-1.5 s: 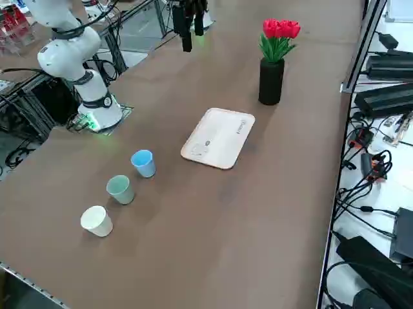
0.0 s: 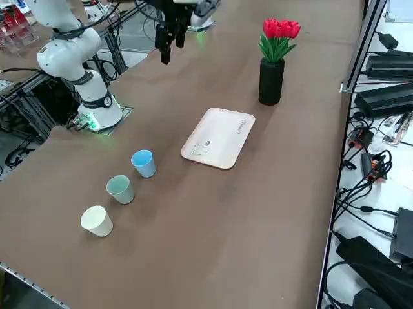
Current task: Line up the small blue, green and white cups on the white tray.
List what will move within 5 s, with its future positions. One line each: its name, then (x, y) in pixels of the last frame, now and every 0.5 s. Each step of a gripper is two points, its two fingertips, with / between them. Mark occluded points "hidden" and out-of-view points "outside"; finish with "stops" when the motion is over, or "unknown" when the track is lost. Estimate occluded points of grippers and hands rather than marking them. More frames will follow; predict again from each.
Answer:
small blue cup: (143, 164) (143, 164) (143, 164) (143, 164) (143, 164) (143, 164) (142, 164) (149, 156) (158, 144) (183, 130) (212, 115)
gripper: (165, 62)/(180, 47) (161, 82)/(176, 66) (148, 119)/(163, 103) (146, 142)/(160, 126) (143, 152)/(157, 135) (141, 160)/(154, 144) (143, 161)/(149, 153) (146, 158)/(147, 157) (156, 144)/(156, 143) (198, 110)/(199, 109) (227, 101)/(227, 101)

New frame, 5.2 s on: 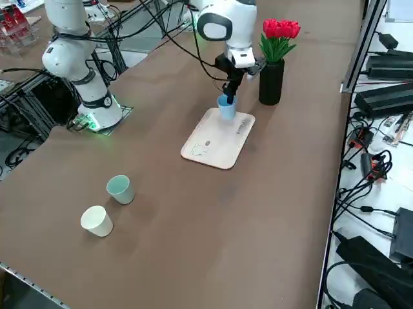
gripper: (231, 102)/(231, 101) (232, 104)/(233, 104) (232, 105)/(232, 104) (232, 107)/(234, 104) (231, 107)/(237, 99) (225, 88)/(236, 77) (208, 85)/(230, 78) (175, 111)/(204, 114) (137, 143)/(165, 150) (124, 171)/(150, 176) (117, 182)/(141, 187)

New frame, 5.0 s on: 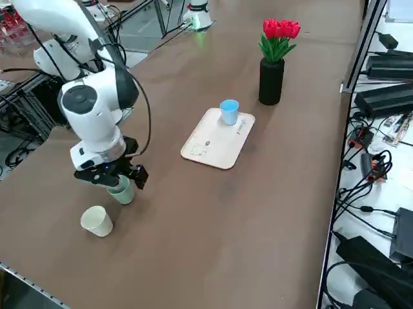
small green cup: (120, 189) (120, 189) (120, 189) (121, 187) (131, 179) (167, 153) (202, 127) (220, 117) (219, 122) (219, 126) (219, 129)
gripper: (117, 182)/(141, 187) (113, 186)/(136, 192) (119, 189)/(134, 193) (128, 191)/(128, 191) (136, 181)/(136, 181) (187, 136)/(188, 136) (221, 114)/(222, 114) (234, 118)/(234, 118) (233, 125)/(233, 125) (228, 129)/(228, 129) (227, 129)/(228, 129)

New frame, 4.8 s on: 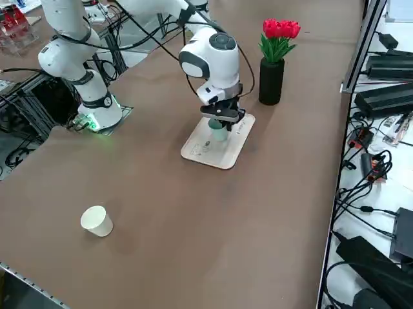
gripper: (228, 129)/(228, 129) (224, 129)/(232, 130) (221, 116)/(244, 119) (199, 118)/(224, 124) (152, 158)/(181, 161) (111, 187)/(141, 184) (92, 201)/(122, 198) (95, 211)/(123, 207) (93, 216)/(120, 214) (94, 220)/(119, 219) (98, 222)/(111, 222)

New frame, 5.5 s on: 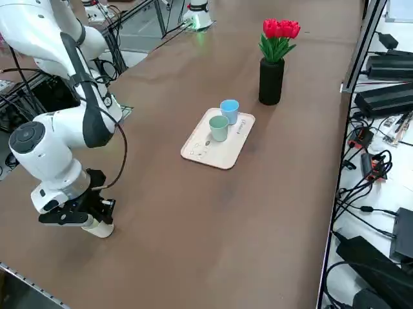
small white cup: (97, 222) (119, 199) (141, 175) (162, 156) (182, 148) (202, 140) (207, 140) (207, 143) (207, 145) stops
gripper: (107, 222)/(107, 222) (113, 211)/(114, 211) (138, 179)/(139, 179) (181, 149)/(181, 149) (211, 132)/(212, 132) (216, 137)/(217, 137) (216, 142)/(217, 142) (216, 144)/(217, 144) (215, 146)/(216, 147) (211, 143)/(223, 146) (208, 127)/(231, 133)

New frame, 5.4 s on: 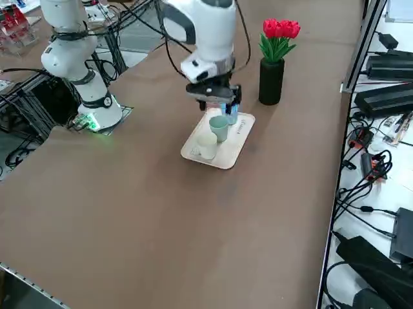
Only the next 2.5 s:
gripper: (203, 109)/(229, 113) (193, 99)/(221, 95) (185, 84)/(209, 69) (203, 63)/(213, 46) (204, 49)/(211, 34) (199, 51)/(207, 37)

